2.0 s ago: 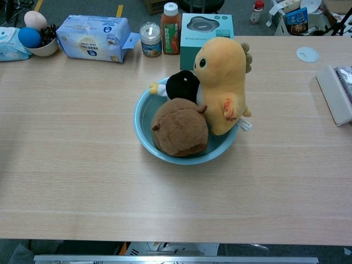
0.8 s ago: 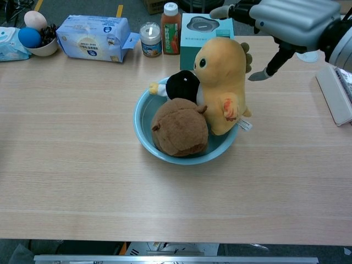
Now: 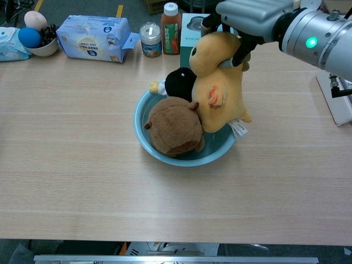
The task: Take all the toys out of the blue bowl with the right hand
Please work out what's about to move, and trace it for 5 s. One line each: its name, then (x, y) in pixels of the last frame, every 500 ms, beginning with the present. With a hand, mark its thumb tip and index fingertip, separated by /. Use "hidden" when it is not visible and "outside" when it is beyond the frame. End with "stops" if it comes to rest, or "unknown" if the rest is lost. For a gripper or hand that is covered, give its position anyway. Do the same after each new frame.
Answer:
yellow dinosaur plush: (219, 82) (263, 14) (277, 32) (251, 54) (217, 69) (211, 72) stops
black-haired doll in white: (182, 91) (185, 92) (185, 92) (185, 92) (185, 92) (185, 92) (185, 92) (185, 83) (180, 30) (178, 35) (143, 71)
five-fingered robot hand: (219, 65)/(202, 35) outside (282, 19)/(265, 0) (251, 41)/(241, 12) (230, 43)/(217, 2) (220, 77)/(185, 40) (204, 97)/(166, 66) (192, 88)/(169, 68) (187, 38)/(166, 11) (182, 43)/(162, 13) (167, 54)/(137, 12)

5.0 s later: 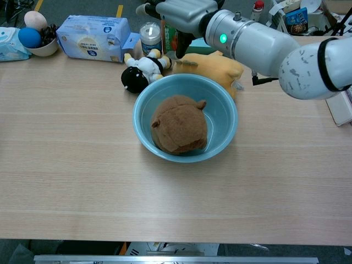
brown capybara plush: (179, 124) (179, 124) (179, 124) (178, 123) (171, 107) (143, 61) (112, 53) (103, 60) (87, 90) (55, 110) (52, 117)
five-fingered robot hand: (167, 54)/(137, 12) (203, 100)/(153, 51) (214, 134)/(156, 96) (199, 140)/(145, 109) (182, 115)/(145, 85) (155, 70)/(121, 25) (120, 61)/(87, 17) (109, 71)/(75, 27) (104, 63)/(68, 20) (125, 72)/(91, 39) (172, 96)/(150, 81)

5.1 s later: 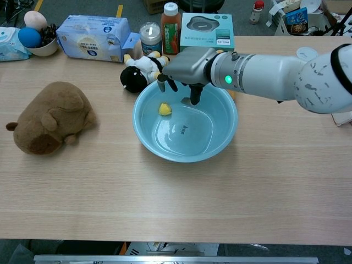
small yellow rubber duck: (165, 109) (165, 109) (165, 109) (165, 109) (166, 119) (163, 118) (163, 118) (164, 119) (167, 124) stops
five-fingered robot hand: (182, 101)/(163, 91) (186, 109)/(166, 97) (179, 112)/(158, 100) (179, 117)/(157, 103) (179, 128)/(157, 116) (180, 123)/(158, 110) (175, 123)/(157, 110) (172, 122)/(159, 113) (174, 127)/(160, 119) stops

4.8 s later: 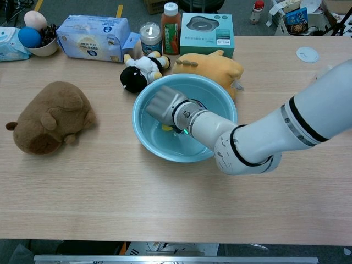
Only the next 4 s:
small yellow rubber duck: (167, 125) (168, 126) (167, 125) (166, 115) (175, 80) (175, 58) hidden hidden hidden
five-fingered robot hand: (173, 128)/(162, 120) (173, 129)/(162, 122) (171, 128)/(161, 121) (170, 118)/(160, 110) (180, 85)/(170, 75) (180, 64)/(171, 54) (177, 61)/(156, 31) (238, 45)/(223, 13) outside

